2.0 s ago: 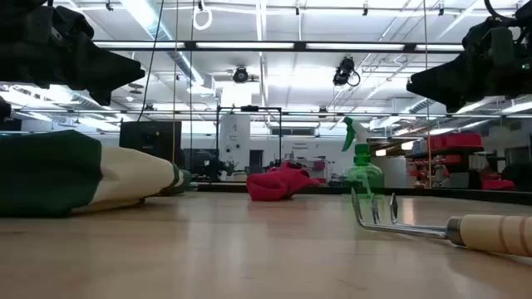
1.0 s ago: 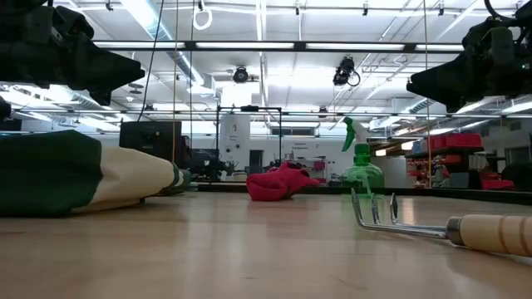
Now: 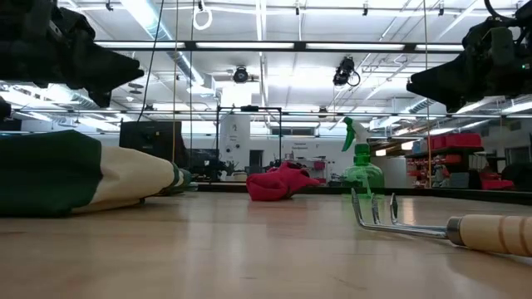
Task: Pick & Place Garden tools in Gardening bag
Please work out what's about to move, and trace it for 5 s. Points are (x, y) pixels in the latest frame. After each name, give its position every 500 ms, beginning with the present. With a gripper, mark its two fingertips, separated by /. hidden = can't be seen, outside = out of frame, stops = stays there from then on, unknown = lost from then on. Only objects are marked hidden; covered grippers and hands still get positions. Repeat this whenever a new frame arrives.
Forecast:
green and beige canvas gardening bag: (79, 174) (79, 174) (79, 174) (79, 174) (79, 174) (79, 174) (79, 174) (84, 174) (101, 171) (143, 159) (185, 147)
robot's left gripper: (143, 79)/(138, 71) (132, 105)/(128, 97) (112, 118)/(102, 111) (75, 143)/(64, 138) (76, 141)/(59, 137) (74, 174)/(56, 173) (70, 179)/(64, 179) (86, 168)/(85, 168) (111, 143)/(110, 143) (146, 116)/(145, 116) (190, 63)/(189, 63)

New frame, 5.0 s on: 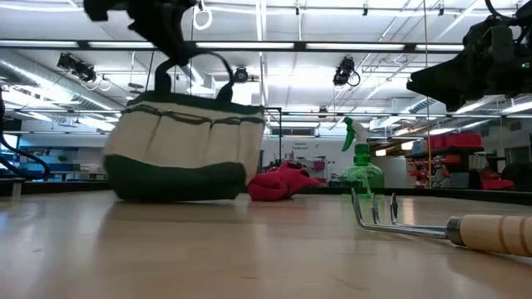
green and beige canvas gardening bag: (185, 147) (203, 145) (210, 142) (204, 133) (196, 127) (190, 124) stops
robot's left gripper: (190, 63)/(189, 63) (207, 44)/(206, 44) (200, 72)/(200, 72) (169, 44)/(168, 44) (144, 25)/(143, 25) (122, 10)/(121, 9) (122, 10)/(121, 9) (128, 5)/(127, 5) (122, 4)/(121, 4) (118, 2)/(117, 2) (118, 1)/outside
robot's right gripper: (410, 77)/(406, 85) (410, 65)/(407, 75) (409, 71)/(406, 83) (394, 64)/(390, 77) (332, 35)/(330, 49) (241, 11)/(244, 28) (231, 25)/(236, 40) (210, 52)/(218, 63) (209, 69)/(217, 77) (215, 78)/(222, 86) (216, 79)/(222, 87)

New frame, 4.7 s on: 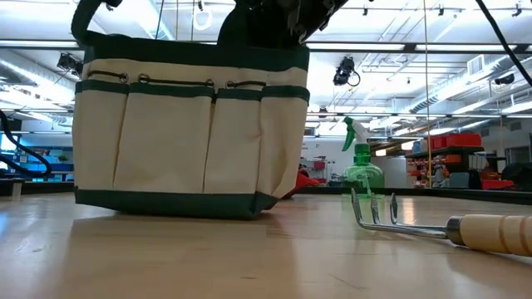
green and beige canvas gardening bag: (190, 127) (191, 128) (192, 129) (193, 130) (192, 131) (192, 132) (190, 131) (188, 130) (186, 122) (181, 106) (179, 102)
robot's left gripper: (115, 1)/(113, 0) outside (156, 20)/(132, 7) (183, 53)/(168, 51) (172, 81)/(157, 77) (170, 81)/(154, 76) (164, 80)/(155, 77) (156, 79)/(155, 78) (142, 67)/(142, 67) (111, 17)/(111, 16) outside
robot's right gripper: (216, 79)/(222, 87) (215, 78)/(222, 87) (215, 78)/(222, 87) (215, 78)/(222, 87) (215, 78)/(222, 87) (215, 78)/(222, 87) (219, 82)/(223, 88) (224, 88)/(224, 88) (231, 101)/(231, 101) (238, 111)/(238, 111) (244, 115)/(244, 115)

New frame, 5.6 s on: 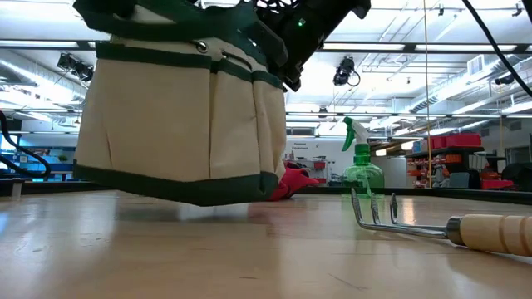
green and beige canvas gardening bag: (181, 104) (184, 109) (181, 113) stops
robot's left gripper: (129, 16)/(122, 11) (142, 19)/(130, 10) (155, 29)/(124, 4) (173, 37)/(143, 14) (181, 40)/(154, 20) (200, 19)/outside (206, 13)/outside (184, 22)/(184, 16) (169, 53)/(170, 52) (186, 88)/(189, 86) (181, 111)/(186, 107)
robot's right gripper: (236, 110)/(237, 110) (232, 108)/(233, 108) (224, 99)/(229, 103) (222, 97)/(229, 103) (220, 94)/(226, 100) (220, 85)/(227, 91) (231, 67)/(237, 74) (258, 70)/(263, 75) (279, 85)/(284, 84) stops

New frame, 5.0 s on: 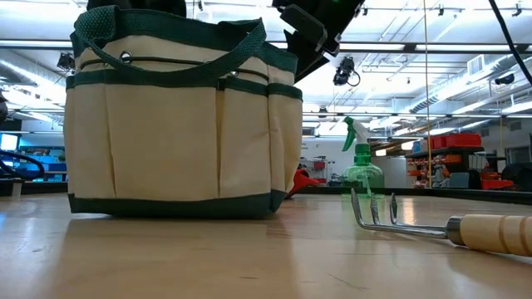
robot's left gripper: (181, 111)/(186, 107) (178, 134)/(182, 131) (180, 165)/(184, 163) (174, 180)/(179, 178) (175, 186)/(181, 185) (175, 199)/(181, 198) (176, 199)/(178, 199) (173, 159)/(174, 158) (188, 92)/(188, 90) (196, 28)/(194, 23) outside

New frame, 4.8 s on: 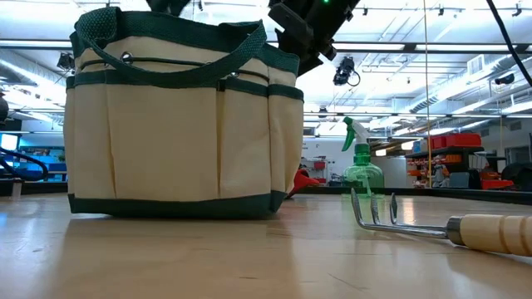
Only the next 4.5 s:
dark green-handled garden tool: (166, 17) (148, 11) (147, 13) (148, 18) hidden hidden hidden hidden hidden hidden
robot's left gripper: outside outside outside outside outside outside (149, 22)/(146, 17) (148, 42)/(146, 38) (145, 41)/(141, 34) (147, 46)/(143, 38)

